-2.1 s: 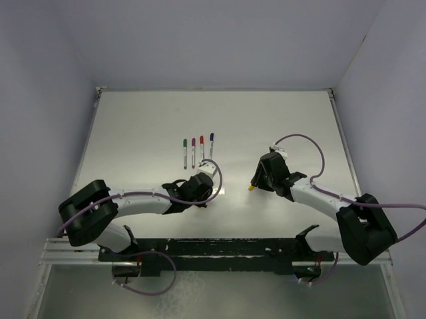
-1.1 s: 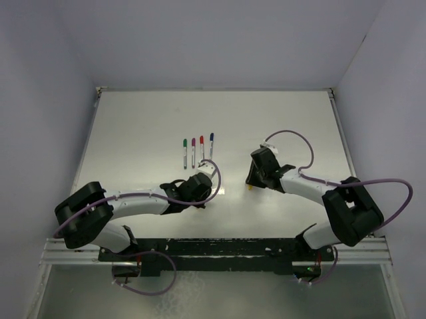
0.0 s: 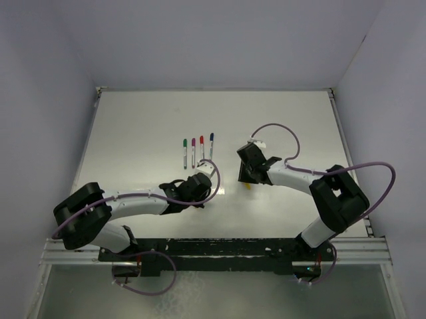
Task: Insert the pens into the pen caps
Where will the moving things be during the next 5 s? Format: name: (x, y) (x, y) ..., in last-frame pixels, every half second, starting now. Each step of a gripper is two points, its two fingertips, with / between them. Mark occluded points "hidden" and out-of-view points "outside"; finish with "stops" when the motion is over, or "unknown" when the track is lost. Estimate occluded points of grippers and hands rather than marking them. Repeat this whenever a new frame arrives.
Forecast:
yellow pen cap: (248, 185) (248, 187) hidden (247, 189) (247, 189) (246, 189) (246, 190) (244, 144) (251, 136) stops
white pen with yellow tip: hidden hidden hidden hidden hidden hidden hidden (215, 171) (232, 165) (239, 162) (239, 161)
robot's left gripper: (203, 197)/(203, 197) (203, 196)/(203, 196) (202, 195)/(202, 195) (200, 196)/(200, 196) (200, 195)/(200, 195) (200, 195)/(200, 195) (199, 194)/(199, 194) (211, 180)/(211, 180) (231, 171)/(231, 171) (238, 167)/(238, 167) (237, 166)/(237, 166)
robot's right gripper: (241, 182)/(247, 182) (239, 184)/(248, 185) (253, 202)/(261, 202) (246, 194)/(255, 192) (241, 187)/(248, 186) (243, 188)/(247, 187) (244, 188)/(244, 188) (243, 147)/(243, 147) (252, 137)/(252, 137) stops

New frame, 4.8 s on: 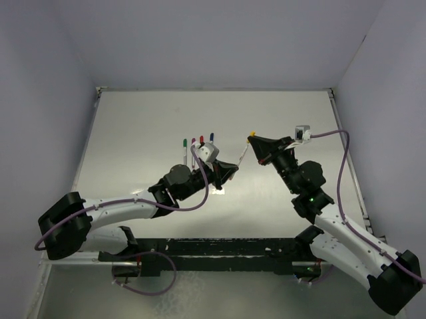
yellow pen cap: (251, 136) (251, 136) (249, 136) (249, 136) (249, 136) (248, 137) (248, 138) (243, 142) (239, 143) (237, 142) (237, 140)
white pen with yellow tip: (239, 161) (239, 160) (238, 159) (237, 163) (237, 162) (237, 162) (236, 161) (235, 162) (233, 161) (231, 159) (232, 156)
robot's left gripper: (238, 167)/(238, 167) (237, 165)/(237, 165) (237, 164)/(237, 164) (235, 168)/(235, 168) (235, 168)/(235, 168) (235, 166)/(235, 166) (235, 166)/(235, 166) (235, 165)/(235, 165) (234, 163)/(234, 163) (232, 158)/(232, 158) (231, 158)/(231, 158)
robot's right gripper: (251, 136)/(251, 136) (251, 135)/(251, 135) (249, 136)/(249, 136) (249, 136)/(249, 136) (249, 136)/(249, 136) (248, 137)/(248, 137) (247, 137)/(247, 137) (243, 141)/(243, 141) (237, 145)/(237, 145) stops

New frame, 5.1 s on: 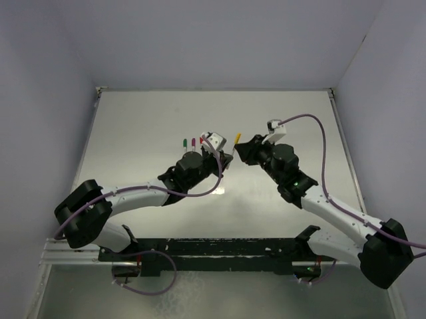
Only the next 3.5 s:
yellow pen cap: (238, 138) (236, 142) hidden hidden hidden (226, 138) stops
white pen with yellow tip: (232, 155) (232, 157) (224, 150) stops
robot's left gripper: (232, 156)/(232, 156) (231, 162)/(231, 162) (225, 149)/(225, 149) (220, 151)/(224, 151) (221, 146)/(226, 146) (207, 140)/(212, 140) (163, 144)/(172, 144) (152, 150)/(164, 149)
robot's right gripper: (236, 145)/(239, 145) (253, 142)/(263, 142) (257, 153)/(266, 154) (255, 155)/(265, 156) (256, 154)/(266, 155) (270, 150)/(282, 153) (305, 144)/(315, 151) (303, 142)/(315, 151)

